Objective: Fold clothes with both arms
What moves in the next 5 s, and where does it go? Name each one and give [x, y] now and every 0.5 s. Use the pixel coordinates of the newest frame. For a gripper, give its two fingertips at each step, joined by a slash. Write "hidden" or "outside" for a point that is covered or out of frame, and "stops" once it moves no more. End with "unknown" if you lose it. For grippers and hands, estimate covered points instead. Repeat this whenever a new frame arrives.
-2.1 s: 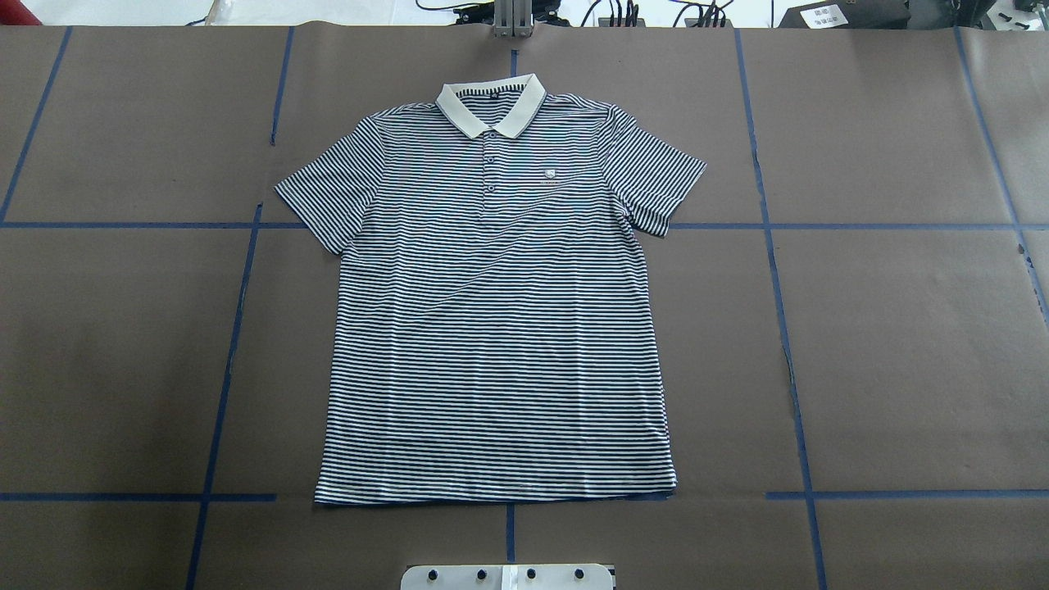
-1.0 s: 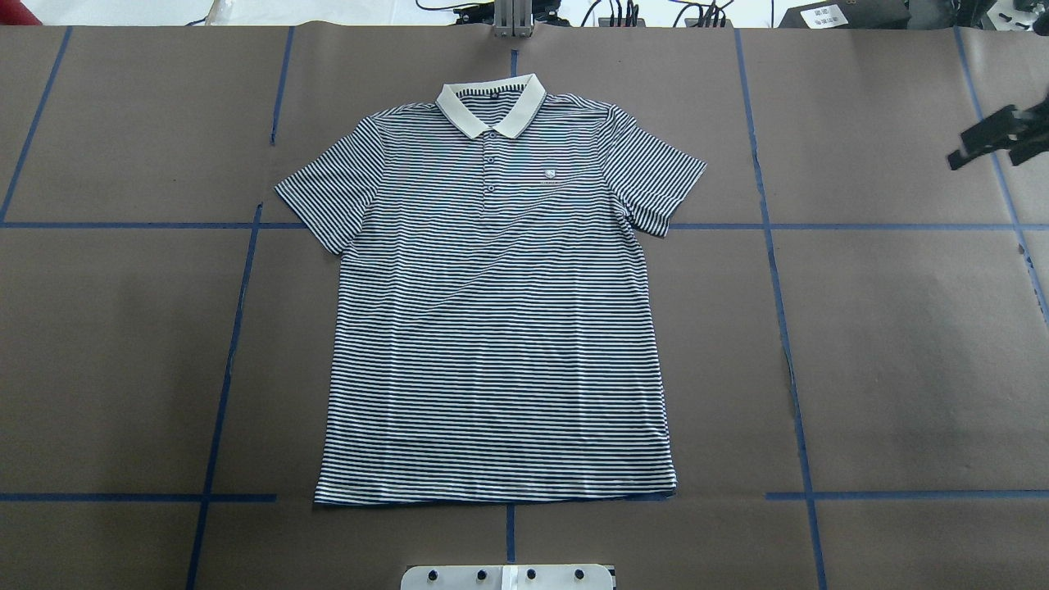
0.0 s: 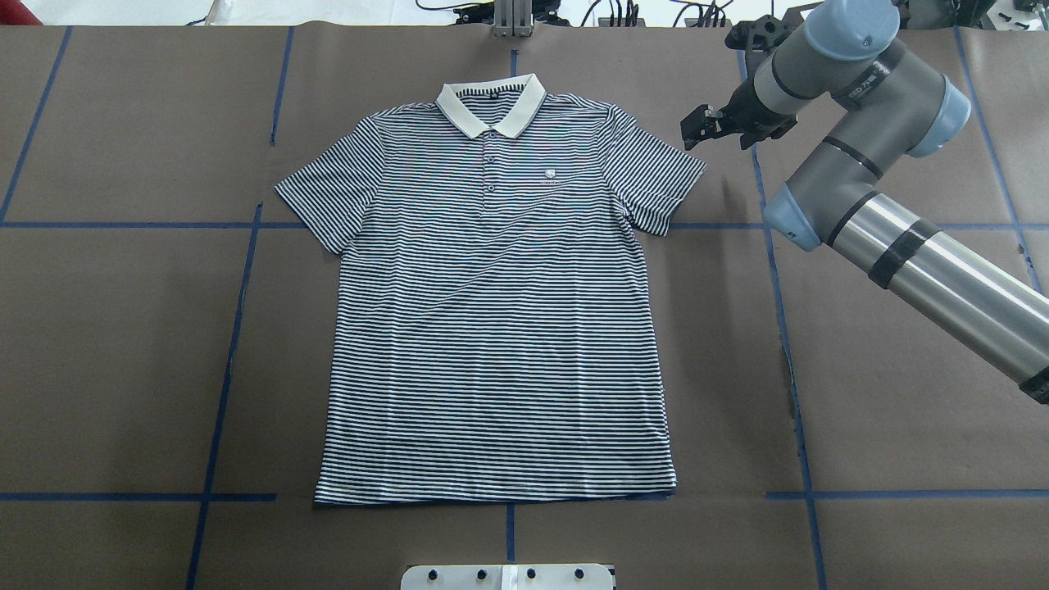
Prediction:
robot's right gripper: [688, 146]/[739, 145] [679, 162]/[727, 159] [675, 170]/[717, 167] [680, 169]/[700, 167] [675, 153]/[676, 153] [597, 141]/[599, 141] [535, 160]/[547, 158] [535, 137]/[580, 130] [582, 128]/[637, 126] [601, 162]/[654, 160] [581, 181]/[632, 178]

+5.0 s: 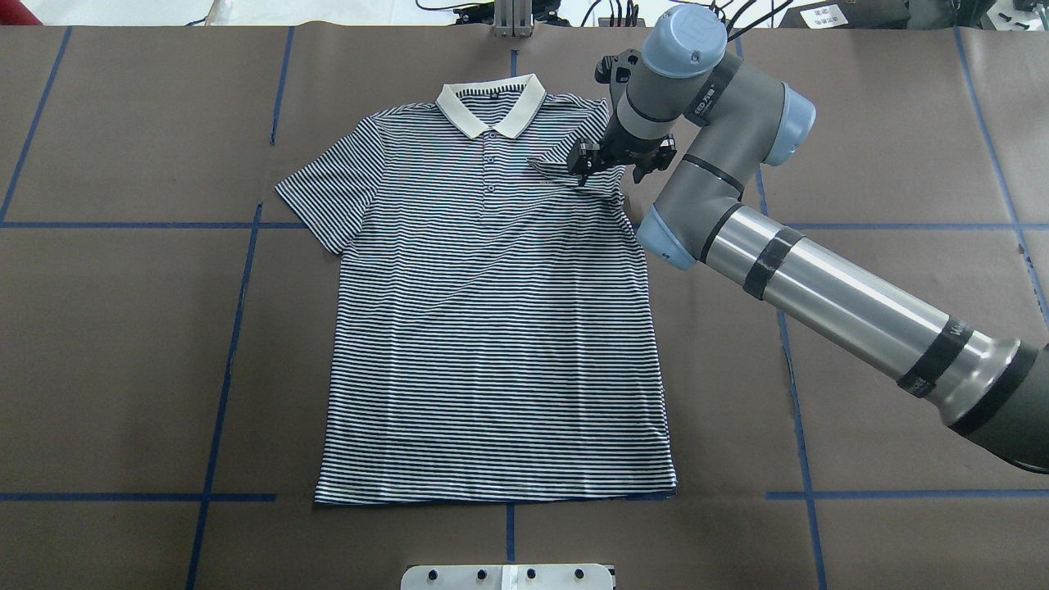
robot's left gripper: outside outside outside outside outside outside outside outside outside outside/[8, 52] [139, 82]/[196, 84]
robot's right gripper: [580, 181]/[631, 178] [535, 191]/[588, 186] [491, 233]/[546, 229] [528, 200]/[581, 190] [556, 183]/[602, 166] [574, 178]/[589, 172] [577, 181]/[578, 181] [579, 211]/[580, 211] [573, 226]/[585, 221] [551, 227]/[599, 208] [606, 172]/[667, 159]

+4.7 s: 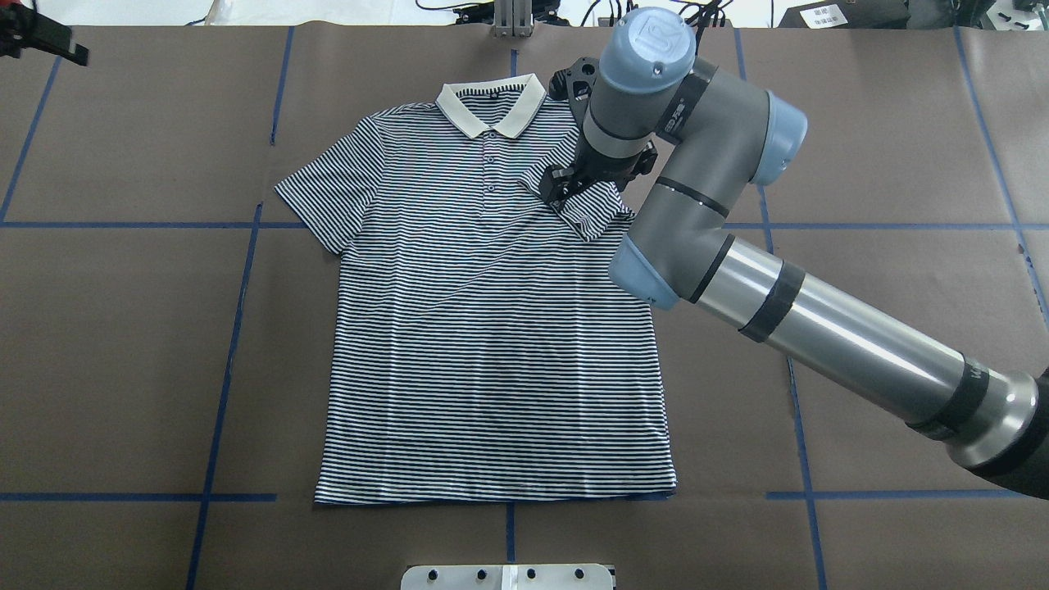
robot's left gripper: [32, 54]/[93, 61] [204, 108]/[258, 106] [264, 151]/[317, 147] [264, 161]/[317, 158] [266, 180]/[318, 176] [274, 183]/[314, 180] [298, 180]/[301, 180] [355, 179]/[356, 179] [420, 185]/[421, 184] [444, 170]/[445, 169] [441, 163]/[467, 152]
robot's right gripper: [563, 203]/[619, 185] [639, 162]/[703, 151] [657, 157]/[722, 148] [653, 154]/[718, 149] [650, 155]/[716, 151] [650, 156]/[716, 151] [651, 156]/[717, 152] [653, 157]/[718, 153] [659, 161]/[724, 157] [661, 164]/[726, 160] [662, 169]/[726, 164]

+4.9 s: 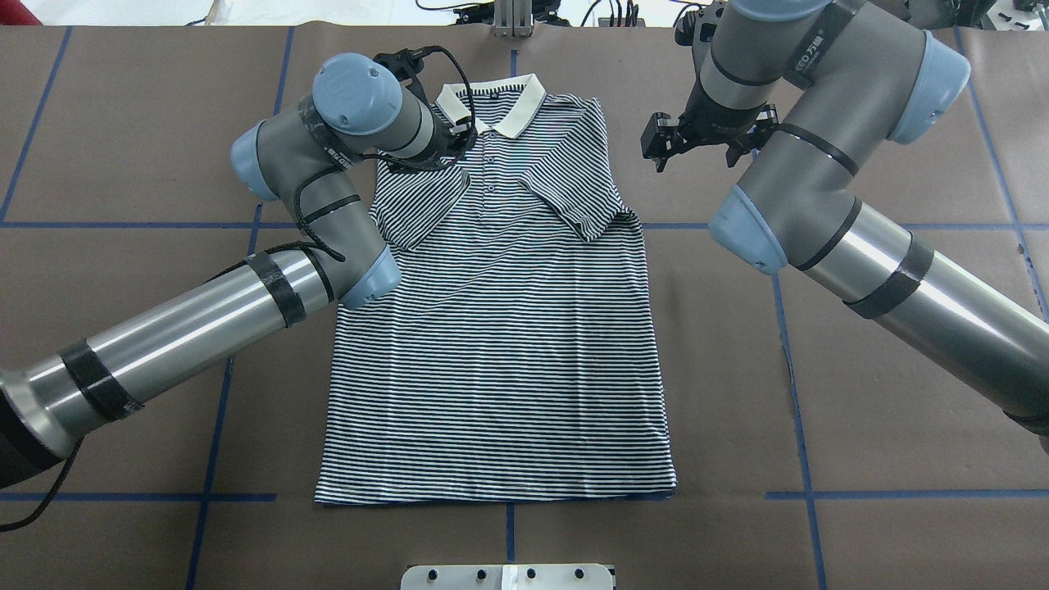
robot's left gripper: [443, 164]/[461, 156] [424, 174]/[474, 156] [344, 213]/[401, 205] [309, 225]/[370, 221] [309, 225]/[370, 222] [311, 225]/[372, 222] [314, 226]/[375, 222] [314, 225]/[375, 221] [308, 230]/[369, 224] [273, 353]/[335, 331] [297, 480]/[356, 451]
robot's right gripper: [661, 167]/[725, 163] [664, 180]/[725, 178] [650, 276]/[712, 287] [629, 418]/[691, 435] [634, 455]/[696, 471] [638, 464]/[694, 478] [651, 479]/[681, 486] [658, 482]/[665, 484] [663, 473]/[665, 473] [661, 455]/[662, 455] [653, 450]/[654, 451]

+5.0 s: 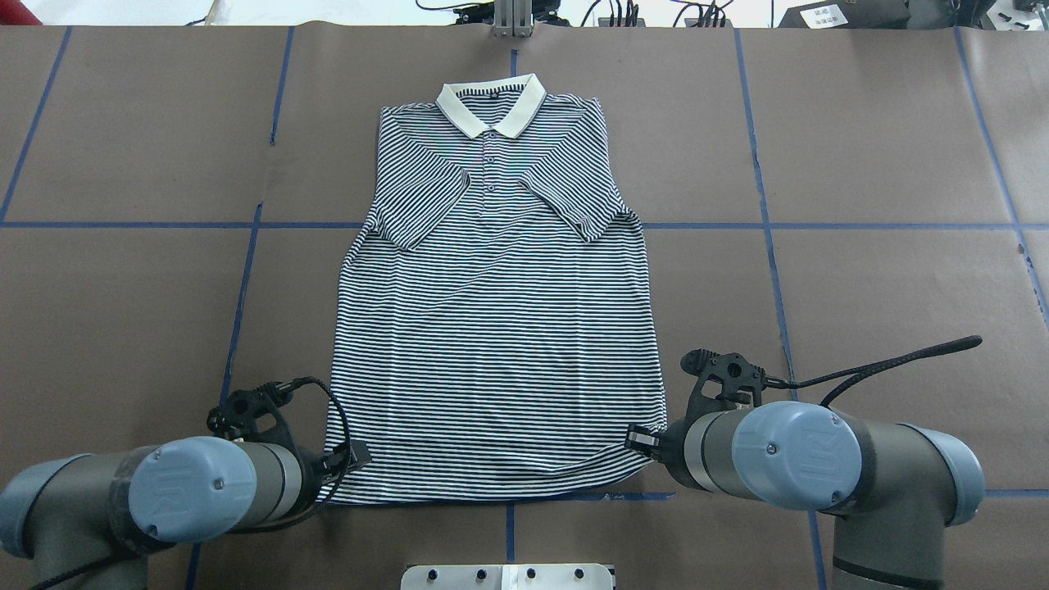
striped polo shirt: [495, 303] [495, 303] [495, 303] [495, 303] [496, 304] [503, 318] [511, 367] [510, 343] [509, 292] [506, 268] [503, 254]
robot's left gripper: [297, 484]/[357, 455] [303, 509]/[356, 483] [304, 507]/[351, 483] [323, 497]/[337, 489] [338, 486]/[340, 486] [342, 502]/[343, 501] [327, 553]/[328, 552] [332, 505]/[333, 504] [344, 339]/[345, 338] [339, 255]/[340, 254] [330, 198]/[331, 198]
robot's right gripper: [652, 450]/[654, 451] [645, 448]/[647, 448] [646, 446]/[648, 446] [648, 445]/[649, 446] [655, 439]/[657, 439] [692, 480]/[694, 481] [726, 546]/[728, 547] [710, 453]/[712, 454] [661, 286]/[663, 286] [642, 188]/[643, 188] [641, 151]/[642, 151]

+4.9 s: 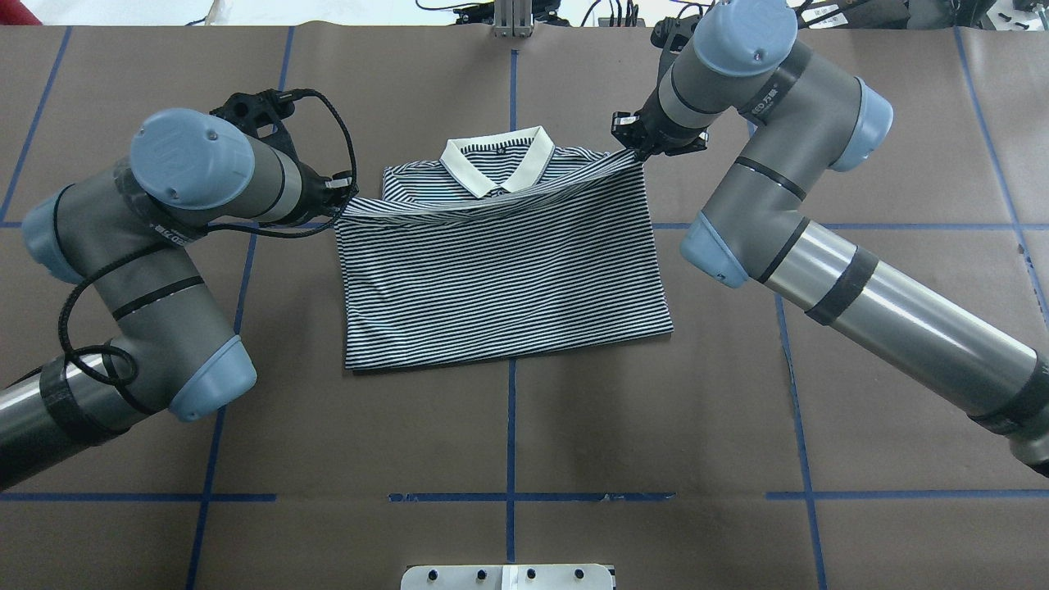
striped polo shirt: [503, 257] [502, 247] [502, 246] [503, 246] [503, 247] [503, 247] [503, 247] [503, 247] [503, 247] [508, 253] [546, 292]
robot's left gripper: [333, 208]/[334, 208] [324, 179]/[325, 179] [336, 167]/[337, 167] [340, 166]/[342, 165] [318, 174]/[365, 157] [330, 184]/[387, 162] stops
robot's right gripper: [639, 155]/[640, 155] [643, 146]/[644, 146] [638, 142]/[640, 142] [633, 141]/[636, 141] [612, 141]/[658, 149] [626, 229]/[682, 242] [633, 282]/[687, 292] [630, 295]/[680, 304] [643, 305]/[665, 308] [660, 314]/[661, 314] [690, 379]/[691, 379]

